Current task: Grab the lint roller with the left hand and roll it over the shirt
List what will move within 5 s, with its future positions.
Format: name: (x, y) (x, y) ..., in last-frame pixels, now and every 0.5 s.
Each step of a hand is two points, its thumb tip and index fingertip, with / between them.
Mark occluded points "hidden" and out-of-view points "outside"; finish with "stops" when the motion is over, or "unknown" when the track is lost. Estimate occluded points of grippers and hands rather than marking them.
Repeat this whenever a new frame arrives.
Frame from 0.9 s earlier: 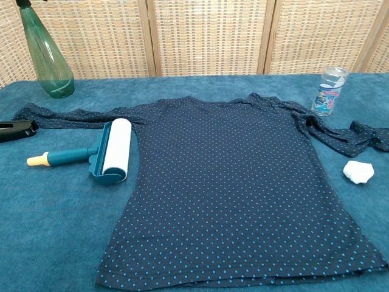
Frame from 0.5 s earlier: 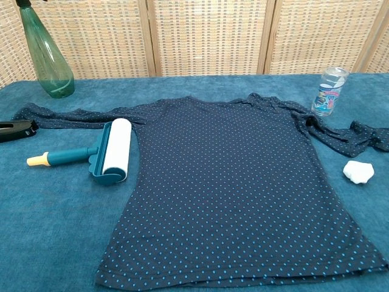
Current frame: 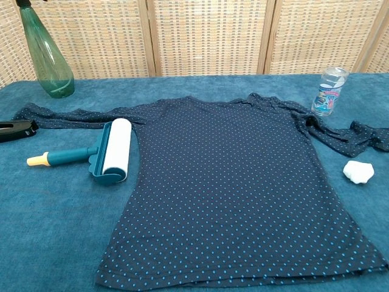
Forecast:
teal lint roller: (99, 154) (99, 154) (99, 154) (99, 154) (99, 154) (99, 154) (100, 154) (106, 138) (127, 129) (148, 140) (167, 145)
left robot hand: outside outside (8, 139)/(15, 109) (33, 137)/(39, 120) (50, 146)/(55, 133) (60, 158)/(63, 146) (68, 166)/(68, 151) (74, 150)/(74, 135) (92, 136)/(94, 122) (112, 142)/(115, 128) (130, 148)/(133, 133)

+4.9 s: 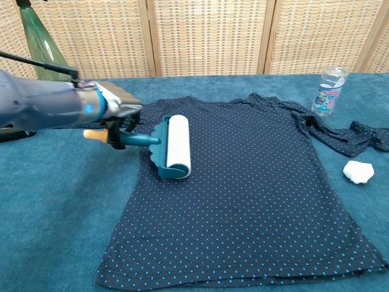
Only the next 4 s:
teal lint roller: (161, 145) (190, 147) (170, 147) (139, 146) (157, 145) (192, 146) (167, 146) (135, 144) (119, 141)
left robot hand: (124, 147)/(128, 133) (153, 149)/(156, 134) (134, 148)/(138, 133) (104, 146)/(108, 131) (121, 148)/(124, 133) (155, 151)/(158, 136) (131, 150)/(135, 135) (100, 147)/(104, 132) (83, 144)/(87, 128)

